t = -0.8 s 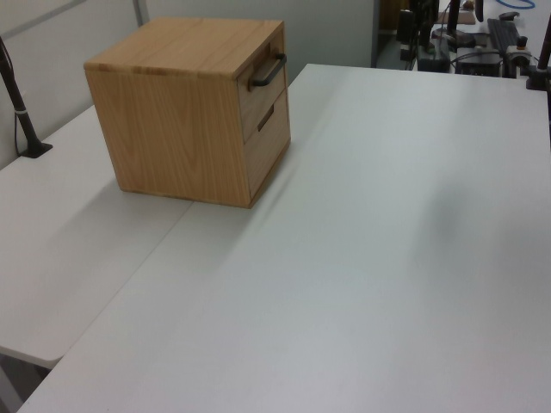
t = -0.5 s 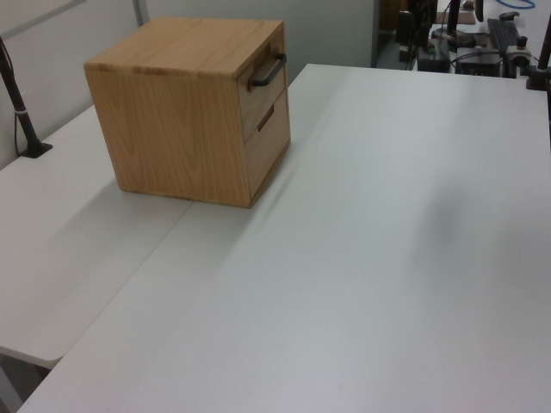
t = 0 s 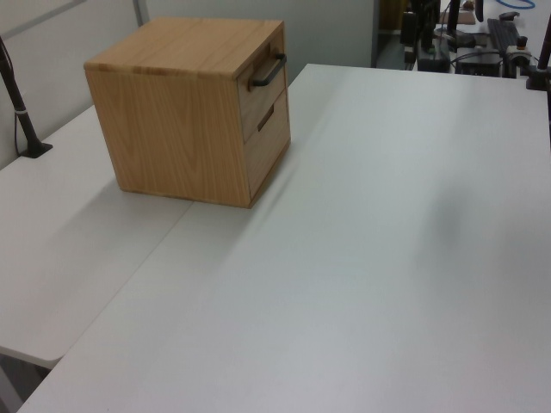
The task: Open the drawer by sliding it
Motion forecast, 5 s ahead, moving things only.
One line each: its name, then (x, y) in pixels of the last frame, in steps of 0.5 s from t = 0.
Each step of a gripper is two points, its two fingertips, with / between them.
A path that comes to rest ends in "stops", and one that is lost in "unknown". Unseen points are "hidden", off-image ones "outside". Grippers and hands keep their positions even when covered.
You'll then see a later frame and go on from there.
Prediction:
wooden drawer with black handle: (207, 83) (207, 83) (207, 83) (207, 83) (207, 83) (207, 83) (207, 83) (209, 84) (224, 85) (250, 87) (269, 89)
gripper: (425, 49)/(410, 63) (425, 49)/(409, 63) (404, 58)/(379, 66) (359, 66)/(324, 55) (312, 79)/(282, 55) (281, 82)/(259, 59) (274, 76)/(261, 62) (275, 76)/(262, 62) (297, 77)/(282, 64) (325, 78)/(310, 66) (346, 80)/(331, 68)

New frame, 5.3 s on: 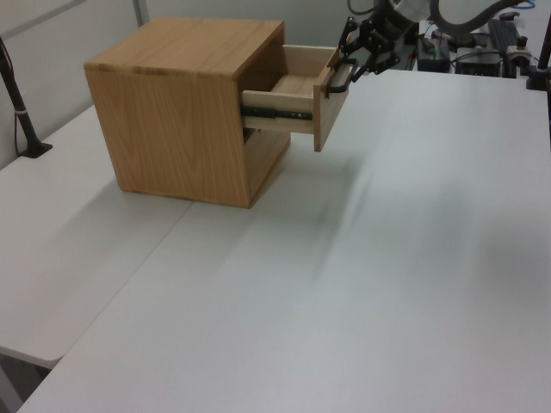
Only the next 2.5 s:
wooden drawer with black handle: (275, 89) (299, 92) (305, 93) stops
gripper: (353, 80)/(337, 69) (377, 88)/(365, 82) (393, 101)/(377, 96) (414, 89)/(377, 78) (432, 80)/(397, 74) (457, 51)/(441, 64)

